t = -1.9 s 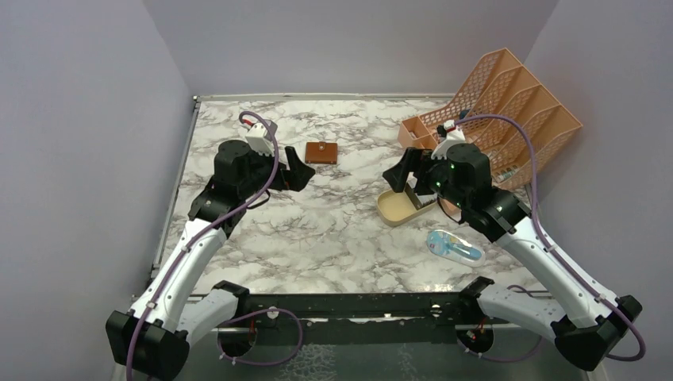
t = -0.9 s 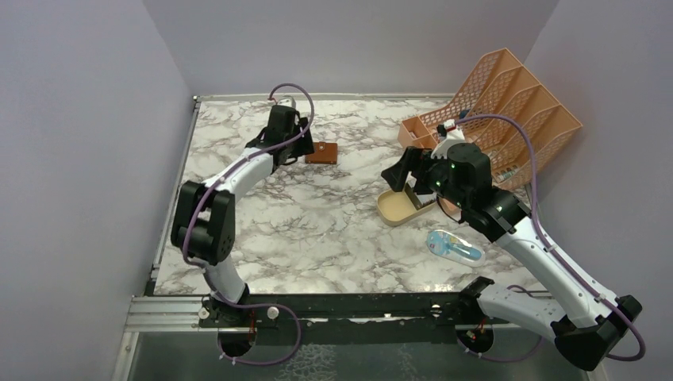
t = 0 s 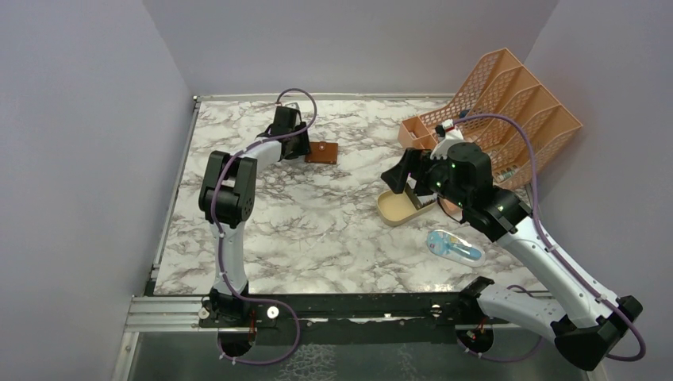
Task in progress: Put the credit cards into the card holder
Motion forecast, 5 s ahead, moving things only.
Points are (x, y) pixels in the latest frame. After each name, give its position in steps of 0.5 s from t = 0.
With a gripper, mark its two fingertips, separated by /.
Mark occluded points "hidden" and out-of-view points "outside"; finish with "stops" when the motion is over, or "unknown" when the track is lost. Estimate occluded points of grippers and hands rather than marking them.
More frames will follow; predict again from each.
brown leather card holder: (322, 153) (330, 154) (323, 180) (331, 212) (333, 218) (332, 218) (330, 219) (327, 222) stops
robot's left gripper: (298, 152)/(309, 150) (315, 153)/(315, 153) (308, 179)/(308, 179) (316, 209)/(316, 209) (324, 226)/(325, 226) (304, 218)/(315, 215) (303, 229)/(314, 225) (301, 225)/(309, 220) stops
robot's right gripper: (384, 174)/(411, 173) (384, 174)/(411, 174) (383, 183)/(409, 183) (370, 206)/(388, 204) (351, 224)/(365, 219) (331, 205)/(343, 202) (328, 212)/(340, 207) (339, 239)/(350, 235) (325, 216)/(336, 212) (326, 220)/(336, 215) (332, 215)/(333, 215)

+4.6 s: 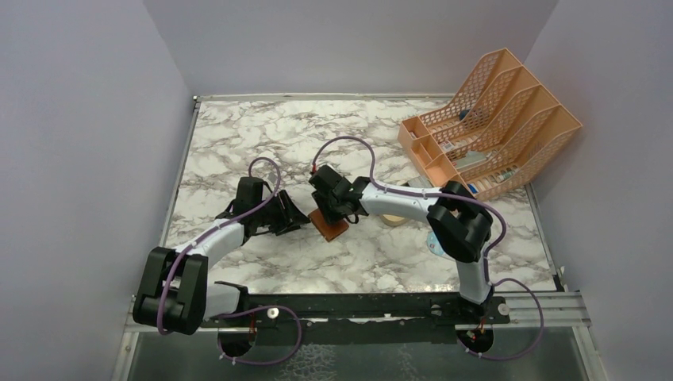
brown leather card holder: (328, 223) (329, 226) (330, 228) (332, 235) (331, 237) (325, 238) (327, 239) (330, 240) (330, 242) (329, 244) (335, 245)
robot's left gripper: (301, 224)/(309, 219) (301, 225)/(309, 219) (305, 228)/(313, 222) (314, 227)/(325, 222) (311, 227)/(325, 221) (311, 227)/(325, 221) (314, 227)/(320, 225) (317, 227)/(319, 226) (321, 228)/(321, 228) stops
robot's right gripper: (327, 219)/(336, 215) (332, 215)/(333, 215) (344, 225)/(345, 225) (340, 226)/(341, 225) (339, 226)/(340, 226) (335, 227)/(336, 227) (350, 233)/(351, 233) (357, 238)/(359, 237) (343, 224)/(353, 223) (325, 236)/(333, 235) (337, 245)/(341, 244)

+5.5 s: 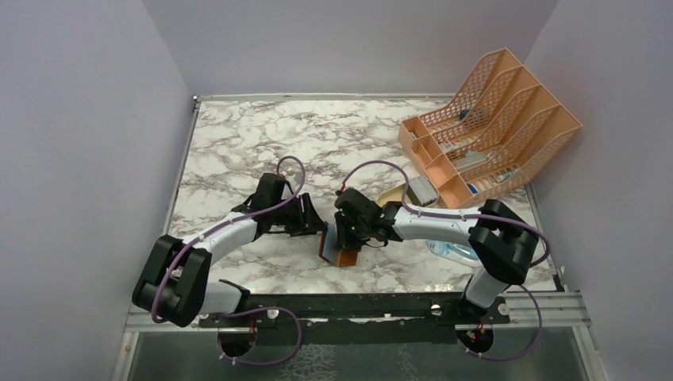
robot's right gripper: (338, 247)/(341, 246) (338, 247)/(341, 246) (339, 249)/(342, 248) (339, 250)/(342, 249) (337, 250)/(344, 249) (324, 243)/(343, 240) (325, 246)/(343, 243) (328, 246)/(347, 243) (325, 247)/(344, 244) (327, 249)/(345, 247) (344, 247)/(353, 246)

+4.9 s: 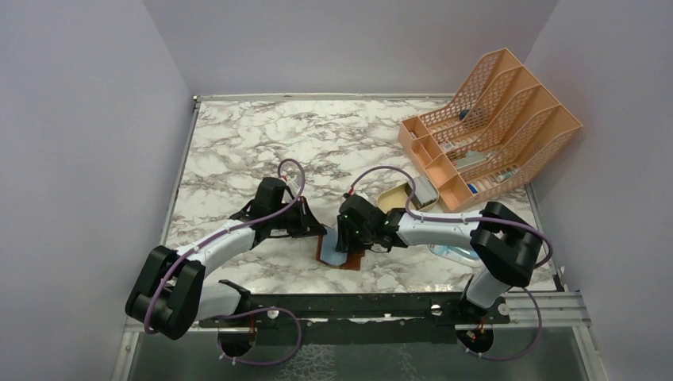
robot's right gripper: (339, 248)/(348, 246) (357, 247)/(364, 246) (338, 235)/(346, 233) (349, 249)/(356, 248) (350, 238)/(358, 235) (368, 195)/(379, 191) (399, 190)/(412, 185) (412, 190)/(424, 184) stops

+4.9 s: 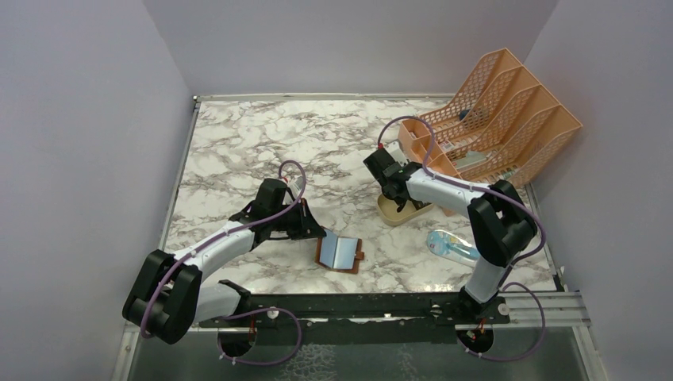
black credit card: hidden hidden hidden (379, 203) (367, 221) (351, 245) (355, 250) (350, 250) stops
robot's left gripper: (326, 233)/(326, 233) (326, 233)/(326, 233) (326, 232)/(326, 232) (331, 227)/(331, 227) (326, 232)/(326, 232) (324, 235)/(324, 235) (320, 238)/(320, 238) (318, 240)/(320, 239) (315, 241)/(322, 238) (305, 241)/(316, 237) (307, 236)/(310, 235)
robot's right gripper: (415, 188)/(420, 186) (413, 187)/(415, 186) (406, 186)/(407, 185) (389, 188)/(390, 188) (364, 224)/(365, 224) (352, 237)/(353, 237) (359, 244)/(360, 244) (352, 243)/(353, 243) stops

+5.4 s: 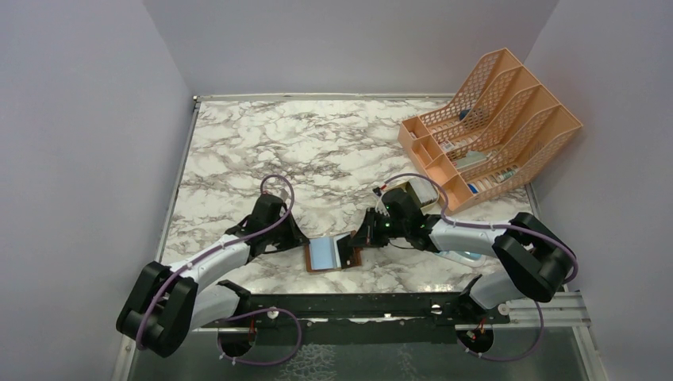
black credit card: (346, 251) (342, 252) (340, 252) (338, 251) (337, 250) (338, 253) (339, 254) (338, 255) (334, 256) (330, 258) (327, 259)
robot's right gripper: (349, 244)/(350, 244) (345, 245)/(346, 245) (342, 245)/(343, 245) (341, 244)/(342, 244) (341, 242)/(341, 242) (336, 247)/(339, 248) (329, 251)/(339, 251) (333, 249)/(345, 248) (330, 253)/(342, 252) (332, 256)/(339, 255) (326, 258)/(333, 257)

